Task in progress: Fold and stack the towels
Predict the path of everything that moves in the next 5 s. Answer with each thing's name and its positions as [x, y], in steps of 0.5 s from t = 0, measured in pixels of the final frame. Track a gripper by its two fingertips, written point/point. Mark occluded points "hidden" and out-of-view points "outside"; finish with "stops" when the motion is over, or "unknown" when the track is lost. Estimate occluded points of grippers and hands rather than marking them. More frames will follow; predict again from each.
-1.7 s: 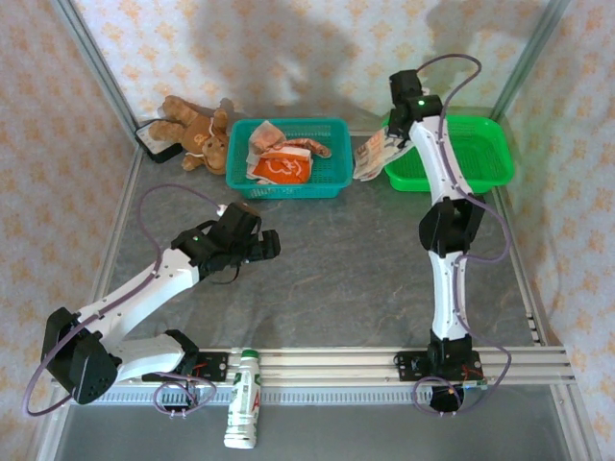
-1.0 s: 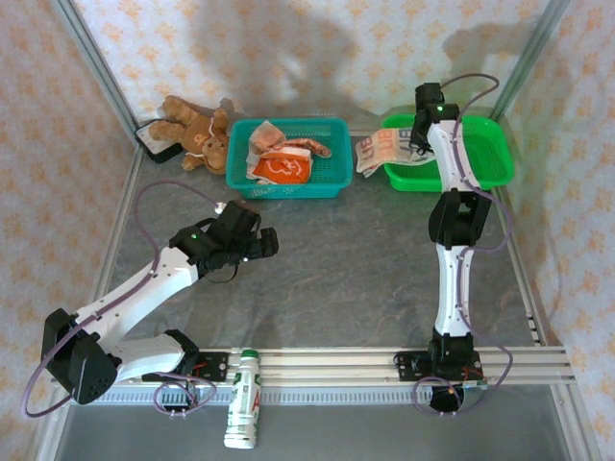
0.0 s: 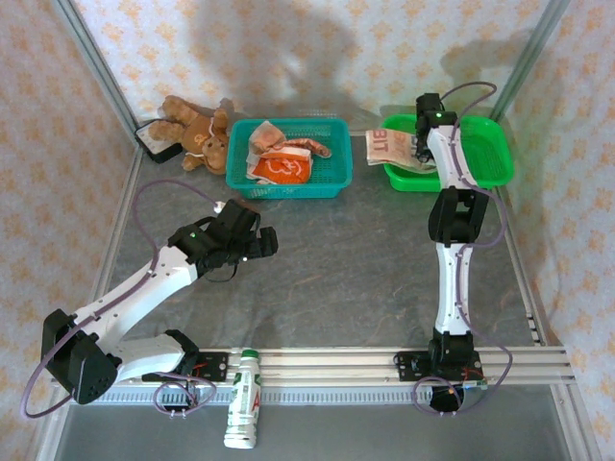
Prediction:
beige lettered towel: [406, 151] [413, 152] [420, 154] [427, 159] [428, 158] [431, 158] stops
orange and white lion towel: [282, 166] [282, 166] [282, 166] [282, 166] [282, 166] [282, 166] [282, 166] [282, 166] [282, 166] [282, 158] [280, 140]
peach patterned towel: [282, 145] [282, 145] [282, 145] [282, 145] [282, 145] [282, 145] [282, 145] [282, 145] [282, 146] [277, 149] [262, 156]
robot's left gripper: [233, 247]/[268, 241] [233, 247]/[268, 241] [232, 245]/[268, 239] [233, 245]/[269, 239] [232, 245]/[269, 239] [232, 245]/[269, 239] [226, 221]/[262, 215] [251, 170]/[278, 167] [266, 171]/[289, 168] [277, 166]/[277, 166] [265, 114]/[265, 114]
robot's right gripper: [441, 155]/[441, 155] [444, 155]/[444, 155] [452, 148]/[452, 148] [451, 146]/[452, 146] [452, 142]/[453, 142] [444, 137]/[464, 142] [430, 130]/[458, 137] [381, 149]/[417, 158] [370, 176]/[408, 185] [376, 187]/[413, 197] [369, 184]/[405, 195]

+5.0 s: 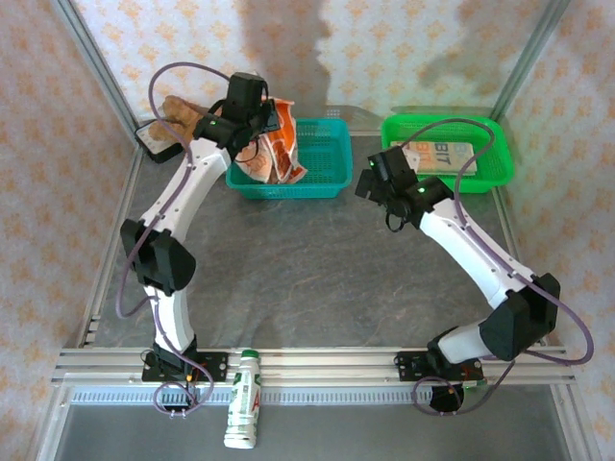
orange and white lion towel: [280, 140] [286, 154] [289, 163] [291, 171] [291, 172] [291, 170] [291, 171] [291, 171] [291, 170] [292, 156] [294, 137]
peach patterned towel: [262, 156] [268, 173] [275, 176] [283, 174] [283, 175] [283, 174] [283, 174] [279, 173] [278, 172] [276, 169] [275, 166]
robot's left gripper: [265, 114]/[265, 114] [273, 127]/[273, 127] [270, 153]/[286, 151] [289, 158]/[304, 158] [295, 170]/[295, 170] [290, 153]/[290, 153] [280, 150]/[304, 151] [287, 170]/[298, 171] [289, 167]/[290, 167] [283, 119]/[283, 119] [280, 79]/[281, 79]
robot's right gripper: [369, 184]/[405, 195] [361, 185]/[396, 196] [361, 192]/[396, 202] [359, 195]/[395, 204] [359, 195]/[395, 205] [359, 195]/[394, 205] [359, 195]/[394, 205] [359, 195]/[394, 205] [358, 196]/[393, 206] [355, 198]/[389, 207] [352, 196]/[387, 206]

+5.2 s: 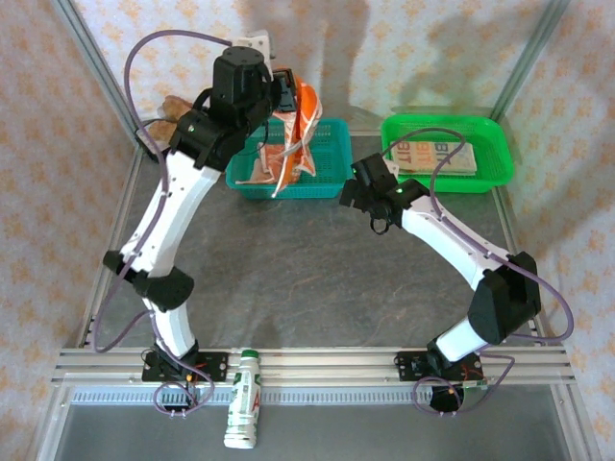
orange and white lion towel: [295, 130] [313, 195] [316, 225] [309, 231] [305, 235] [305, 235] [306, 235] [306, 237] [304, 240] stops
robot's left gripper: [286, 75]/[286, 75] [301, 134]/[301, 134] [309, 177]/[315, 177] [280, 194]/[301, 194] [318, 265]/[328, 267] [330, 272]/[338, 274] [329, 276]/[329, 276] [317, 254]/[317, 254] [258, 273]/[258, 273] [246, 274]/[260, 274] [250, 273]/[256, 273]
robot's right gripper: [352, 195]/[387, 204] [371, 191]/[406, 204] [376, 205]/[411, 218] [360, 235]/[387, 242] [366, 248]/[393, 256] [373, 252]/[401, 260] [375, 252]/[403, 261] [365, 257]/[388, 264] [335, 269]/[354, 271] [325, 273]/[344, 275] [323, 275]/[342, 278]

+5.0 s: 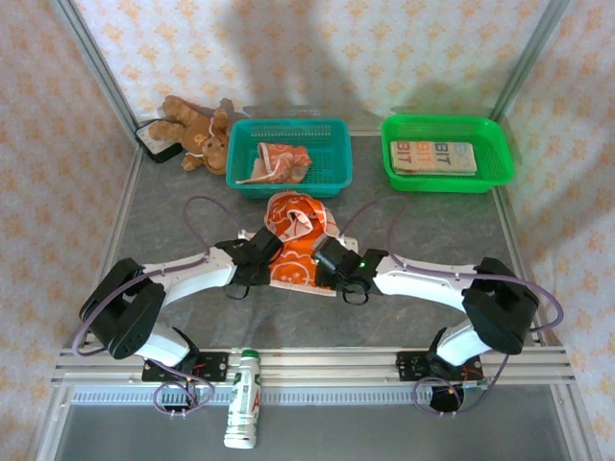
orange and white lion towel: [303, 244] [304, 244] [305, 244] [305, 245] [303, 239] [301, 222] [298, 204] [298, 178] [301, 164] [302, 180] [305, 216]
robot's left gripper: [250, 273]/[256, 273] [255, 276]/[255, 276] [255, 276]/[255, 276] [256, 275]/[256, 275] [255, 276]/[255, 276] [256, 273]/[256, 273] [256, 209]/[256, 209] [250, 141]/[250, 141] [238, 92]/[238, 92] [236, 123]/[236, 123] [239, 184]/[239, 184]
robot's right gripper: [323, 275]/[342, 277] [326, 279]/[342, 281] [329, 286]/[343, 288] [329, 294]/[341, 295] [329, 299]/[340, 299] [335, 293]/[335, 293] [344, 220]/[344, 220] [362, 136]/[362, 136] [362, 81]/[362, 81] [368, 106]/[368, 106] [371, 169]/[371, 169]

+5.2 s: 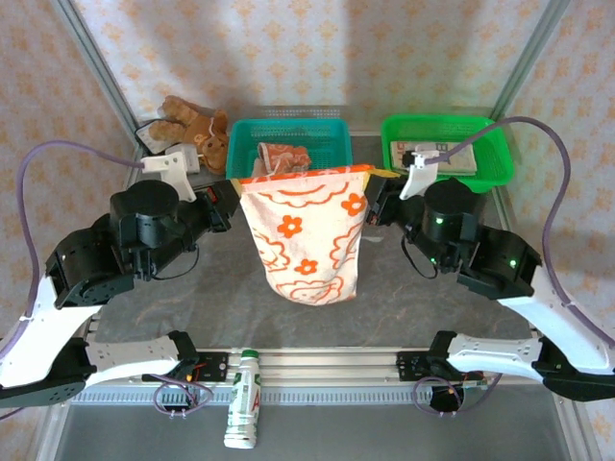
orange and white lion towel: [307, 232] [299, 212] [290, 192] [290, 217] [307, 237] [309, 232] [309, 243] [309, 251] stops
robot's left gripper: [235, 183]/[235, 183] [242, 153]/[242, 153] [223, 151]/[223, 151] [206, 174]/[207, 174] [241, 166]/[241, 166] [256, 178]/[256, 178] [260, 207]/[260, 207] [260, 236]/[260, 236] [262, 262]/[262, 262] [266, 274]/[266, 274] [270, 287]/[270, 287]
robot's right gripper: [371, 173]/[371, 173] [359, 146]/[359, 146] [361, 146]/[361, 146] [355, 169]/[355, 169] [355, 156]/[355, 156] [351, 168]/[351, 168] [355, 200]/[355, 200] [356, 232]/[356, 232] [356, 253]/[356, 253] [358, 268]/[358, 268] [359, 280]/[359, 280]

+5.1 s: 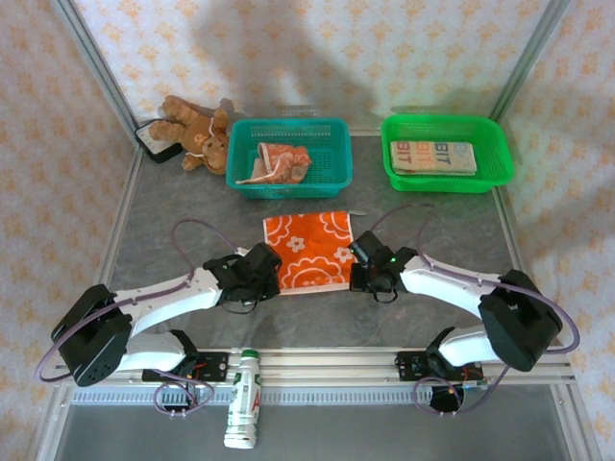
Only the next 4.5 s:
orange and white lion towel: [310, 254] [311, 254] [312, 255] [314, 263] [314, 271] stops
robot's left gripper: [271, 288]/[271, 288] [260, 292]/[277, 287] [267, 262]/[273, 261] [275, 262]/[278, 261] [271, 280]/[277, 280] [258, 241]/[267, 240] [259, 245]/[267, 244] [259, 244]/[267, 244] [260, 244]/[268, 244] [267, 243]/[267, 243]
robot's right gripper: [359, 282]/[360, 282] [359, 284]/[367, 285] [346, 256]/[348, 256] [341, 260]/[342, 260] [348, 284]/[351, 284] [346, 237]/[354, 238] [349, 235]/[357, 236] [348, 237]/[356, 238] [345, 235]/[351, 236] [346, 234]/[346, 234]

